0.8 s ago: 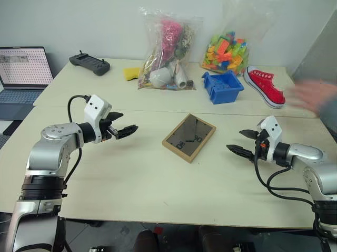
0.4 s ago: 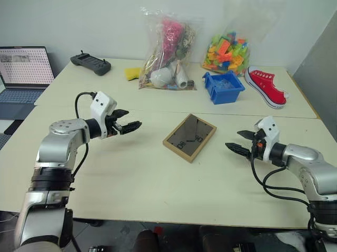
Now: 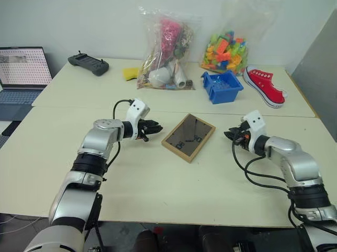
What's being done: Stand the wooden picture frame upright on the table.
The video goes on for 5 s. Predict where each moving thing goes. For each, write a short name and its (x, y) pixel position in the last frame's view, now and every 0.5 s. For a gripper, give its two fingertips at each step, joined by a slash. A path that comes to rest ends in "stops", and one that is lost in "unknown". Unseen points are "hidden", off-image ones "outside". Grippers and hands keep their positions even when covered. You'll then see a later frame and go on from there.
wooden picture frame: (189, 138) (190, 137) (185, 145) (181, 152) (177, 157) (174, 157) (176, 151) (176, 121) (175, 120) (181, 132) (185, 132)
left gripper: (163, 128)/(158, 123) (173, 136)/(171, 134) (166, 148)/(164, 147) (159, 160)/(157, 161) (164, 168)/(161, 170) (176, 168)/(173, 171) (178, 163)/(175, 167) (174, 140)/(172, 143) (172, 139)/(169, 142) (176, 148)/(173, 151) (179, 145)/(176, 149)
right gripper: (224, 132)/(229, 129) (209, 134)/(212, 132) (208, 140)/(210, 139) (206, 146)/(208, 145) (199, 152)/(201, 151) (193, 154)/(195, 153) (200, 140)/(202, 139) (193, 120)/(196, 115) (168, 118)/(179, 107) (207, 127)/(216, 113) (205, 121)/(211, 118)

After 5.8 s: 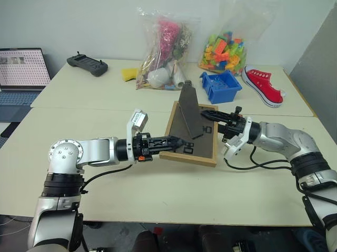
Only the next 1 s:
wooden picture frame: (192, 133) (182, 124) (170, 117)
left gripper: (184, 141)/(180, 145) (167, 141)/(156, 139) (154, 143)/(136, 133)
right gripper: (201, 112)/(203, 125) (186, 124)/(190, 127) (170, 137)/(175, 131)

